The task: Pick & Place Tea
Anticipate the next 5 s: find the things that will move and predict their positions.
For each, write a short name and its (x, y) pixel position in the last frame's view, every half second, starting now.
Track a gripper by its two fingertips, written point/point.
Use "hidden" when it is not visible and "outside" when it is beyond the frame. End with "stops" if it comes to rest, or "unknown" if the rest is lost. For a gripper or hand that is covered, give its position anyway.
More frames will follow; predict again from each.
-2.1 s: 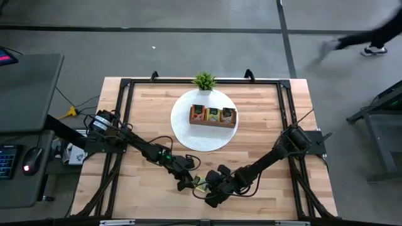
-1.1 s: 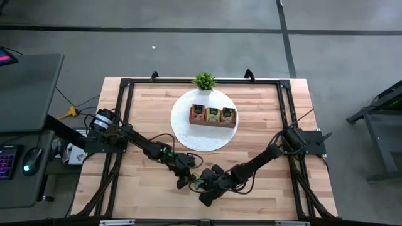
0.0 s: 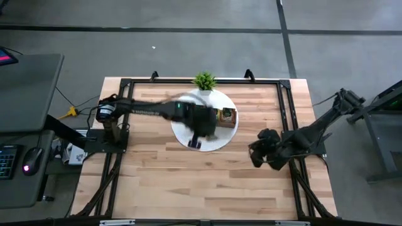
green tea bag: (210, 133) (212, 109) (213, 109) (213, 110) (213, 112) stops
robot's left gripper: (207, 137)/(207, 137) (205, 104)/(205, 104) (209, 105)/(209, 105) (209, 107)/(209, 107) (209, 112)/(209, 112) (209, 116)/(209, 116) (209, 113)/(209, 113) (210, 112)/(210, 112) (210, 114)/(210, 114) stops

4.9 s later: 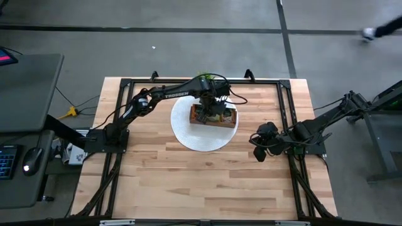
robot's left gripper: (211, 114)/(210, 115) (211, 103)/(208, 108) (214, 106)/(212, 110) (209, 105)/(209, 107) (180, 119)/(180, 119) (170, 118)/(170, 118) (166, 115)/(166, 115) (166, 114)/(166, 114) (167, 118)/(167, 118) (168, 124)/(168, 124) (168, 125)/(168, 125)
robot's right gripper: (249, 141)/(249, 141) (249, 141)/(249, 141) (249, 140)/(249, 140) (261, 128)/(261, 128) (256, 130)/(256, 130) (249, 121)/(249, 121) (254, 115)/(254, 115) (257, 114)/(257, 114) (253, 126)/(253, 126) (253, 123)/(253, 123) (252, 121)/(252, 121)

